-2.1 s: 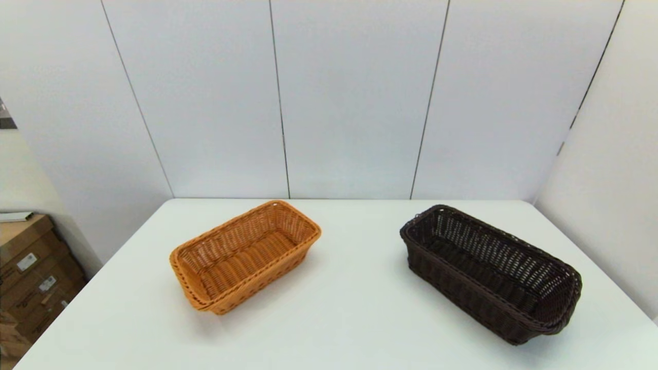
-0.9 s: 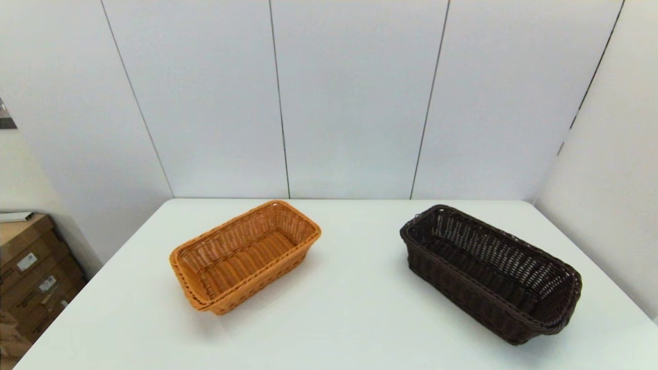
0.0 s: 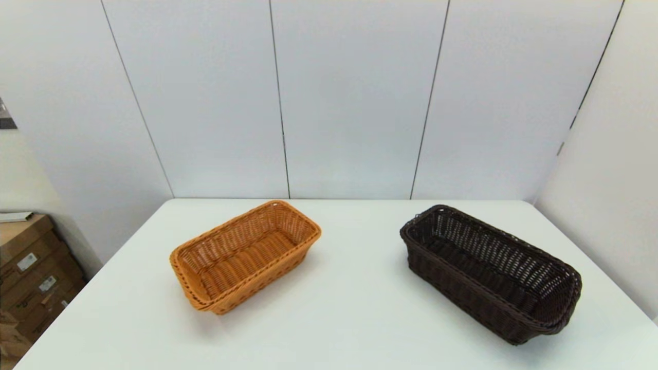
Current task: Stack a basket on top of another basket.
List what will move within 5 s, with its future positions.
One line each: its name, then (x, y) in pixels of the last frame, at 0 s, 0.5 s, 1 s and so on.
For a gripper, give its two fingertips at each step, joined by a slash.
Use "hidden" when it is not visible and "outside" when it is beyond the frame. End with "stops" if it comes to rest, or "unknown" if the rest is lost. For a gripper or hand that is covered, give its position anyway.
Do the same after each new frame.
robot's left gripper: outside (25, 349)/(103, 324) (105, 310)/(169, 278) (152, 292)/(203, 263) (167, 298)/(214, 269) (172, 306)/(217, 277) (174, 310)/(218, 281) (182, 305)/(211, 287) (190, 302)/(207, 291) (194, 288)/(205, 280) (193, 269)/(203, 262)

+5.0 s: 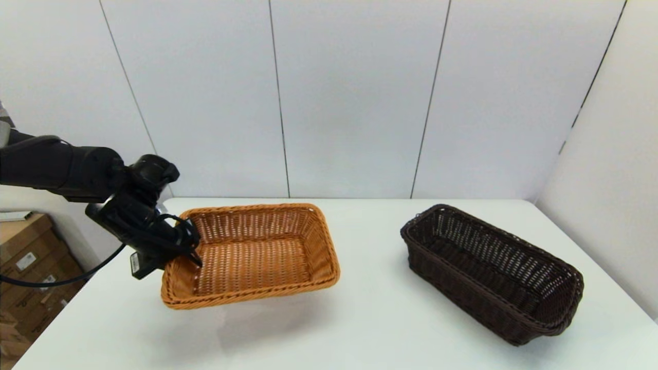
orange wicker basket: (252, 256) (258, 270) (272, 289) (305, 276) (319, 277) (326, 276) stops
robot's left gripper: (193, 269)/(203, 262) (197, 283)/(208, 276) (214, 284)/(225, 279) (249, 275)/(259, 270) (262, 277)/(272, 272) (267, 280)/(276, 274) stops

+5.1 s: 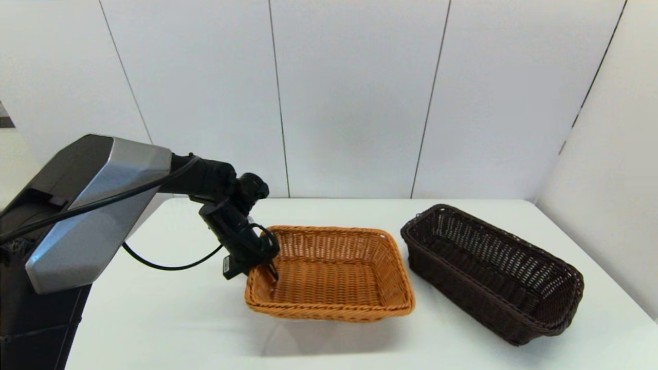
robot's left gripper: (270, 282)/(280, 276) (268, 283)/(278, 278) (266, 284)/(280, 277) (258, 289)/(288, 272) (255, 290)/(291, 269) (251, 270)/(291, 246) (189, 246)/(245, 217) (37, 326)/(107, 306) outside outside outside

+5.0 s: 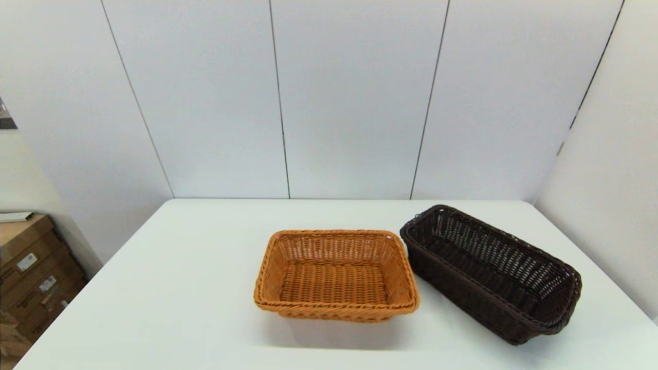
robot's right gripper: outside outside outside outside outside outside outside outside outside (571, 270)/(638, 294) (539, 281)/(602, 312)

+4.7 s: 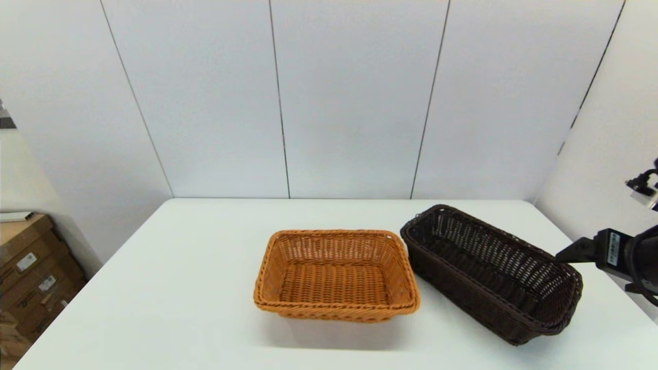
dark brown wicker basket: (490, 272) (490, 272) (490, 272) (490, 272) (490, 272) (488, 272) (492, 265) (491, 244) (476, 232) (457, 226) (437, 220)
robot's right gripper: (556, 266)/(622, 293) (535, 293)/(598, 325) (522, 306)/(581, 339) (516, 313)/(574, 346) (519, 315)/(565, 342) (538, 323)/(547, 329) (541, 308)/(549, 314) (537, 285)/(543, 291) (528, 264)/(533, 271) (520, 252)/(525, 258) (490, 241)/(496, 245)

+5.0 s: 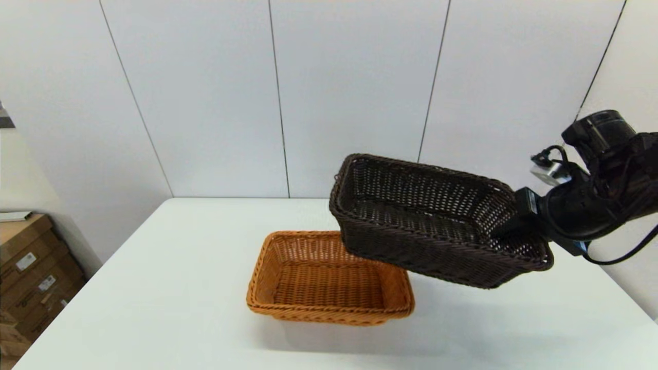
dark brown wicker basket: (437, 220) (384, 234) (348, 244) (342, 244) (337, 237) (333, 246) (331, 246) (331, 247) (330, 249) (329, 254) (330, 256)
robot's right gripper: (490, 241)/(496, 245) (446, 231)/(452, 234) (412, 245)/(418, 247) (401, 244)/(406, 246) (398, 243)/(404, 246) (395, 249)/(401, 251) (390, 249)/(396, 251) (390, 253)/(396, 255) (390, 253)/(396, 255) (389, 257)/(395, 259) (389, 261)/(395, 263)

